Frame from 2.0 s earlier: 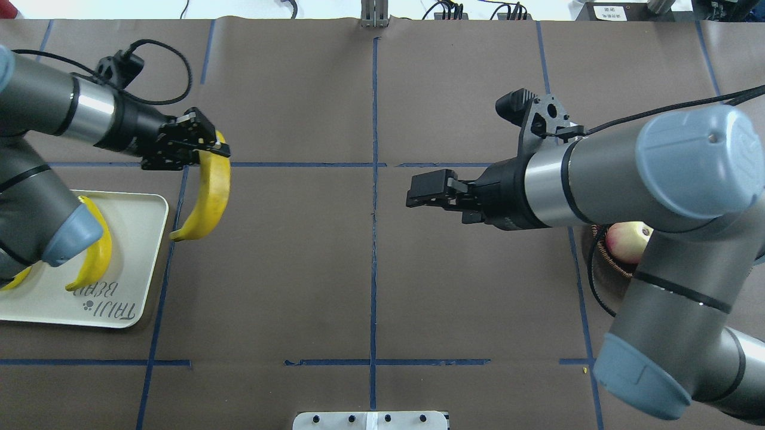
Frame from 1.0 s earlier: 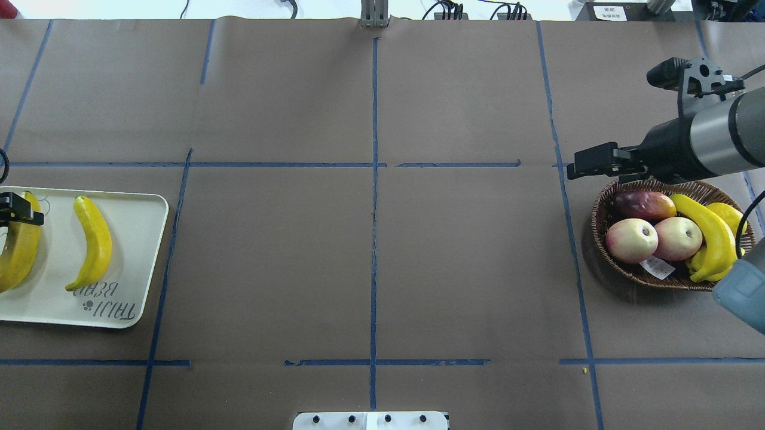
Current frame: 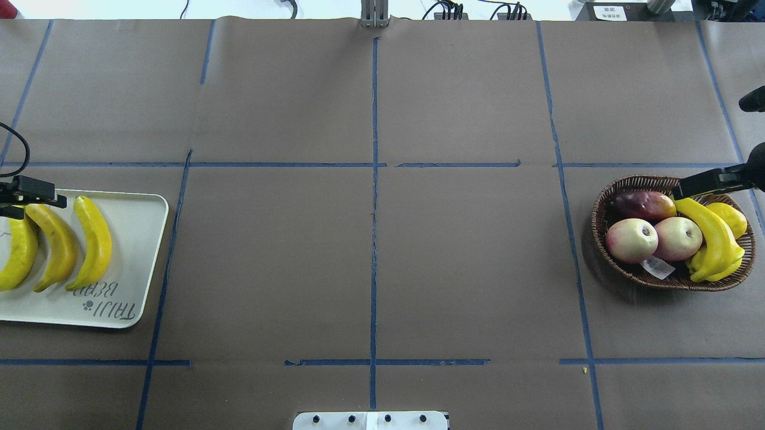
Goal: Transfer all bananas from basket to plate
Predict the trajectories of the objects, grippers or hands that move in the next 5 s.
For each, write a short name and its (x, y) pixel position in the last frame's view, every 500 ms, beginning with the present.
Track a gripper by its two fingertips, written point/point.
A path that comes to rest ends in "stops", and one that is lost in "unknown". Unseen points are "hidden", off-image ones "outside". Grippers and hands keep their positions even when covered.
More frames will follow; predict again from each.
yellow banana: (711, 235) (711, 235) (711, 235) (711, 235) (711, 235) (710, 235) (737, 208) (691, 148) (545, 118) (415, 161) (360, 184)
robot's left gripper: (23, 214)/(64, 204) (32, 207)/(71, 197) (39, 201)/(78, 192) (44, 197)/(84, 186) (45, 196)/(85, 185) (45, 195)/(85, 185) (46, 195)/(86, 185) (57, 186)/(96, 175) (113, 153)/(148, 129) (203, 149)/(232, 113) (289, 159)/(313, 114)
robot's right gripper: (674, 194)/(722, 188) (718, 229)/outside (716, 229)/(762, 234) (713, 233)/(755, 240) (707, 242)/(749, 249) (707, 246)/(727, 248) (740, 223)/(758, 224) (696, 155)/(713, 156) (538, 124)/(556, 130) (399, 175)/(419, 179) (348, 205)/(369, 207)

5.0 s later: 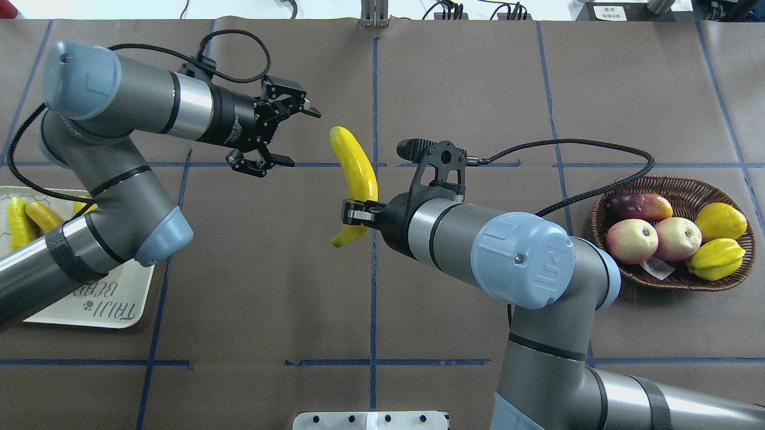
yellow banana: (357, 185) (355, 188) (354, 188) (333, 187) (312, 186) (191, 181) (70, 210) (43, 225) (51, 233) (68, 241) (71, 242)
robot's left gripper: (293, 161)/(318, 116) (328, 176)/(354, 131) (344, 183)/(363, 151) (348, 177)/(359, 160) (325, 170)/(336, 154) (196, 163)/(208, 153) (69, 196)/(83, 191) (42, 212)/(56, 208) (33, 214)/(60, 206) (22, 211)/(59, 198) outside/(17, 179)
robot's right gripper: (347, 206)/(369, 208) (344, 208)/(366, 210) (344, 208)/(366, 210) (335, 209)/(376, 213) (334, 205)/(387, 211) (387, 176)/(439, 185) (449, 141)/(502, 149) (469, 132)/(522, 140) (487, 129)/(540, 137) (577, 126)/(629, 123) (697, 123)/(745, 111)

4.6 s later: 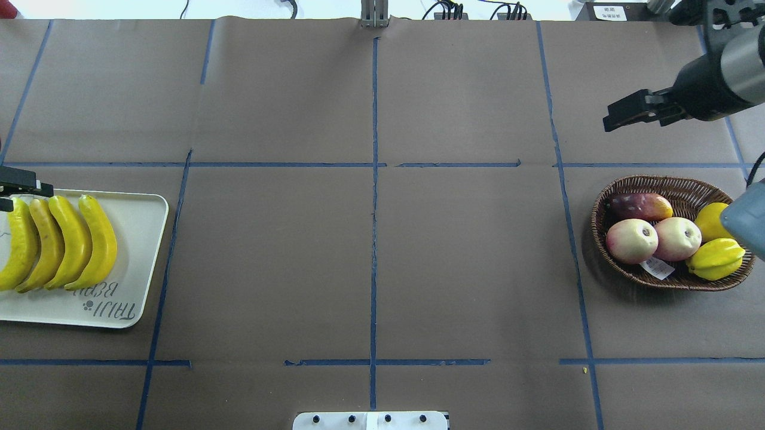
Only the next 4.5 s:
robot's left gripper: (14, 206)/(52, 193) outside/(1, 176) outside outside outside outside stops
robot's right gripper: (608, 125)/(659, 120) (725, 121)/outside outside outside outside outside outside outside stops

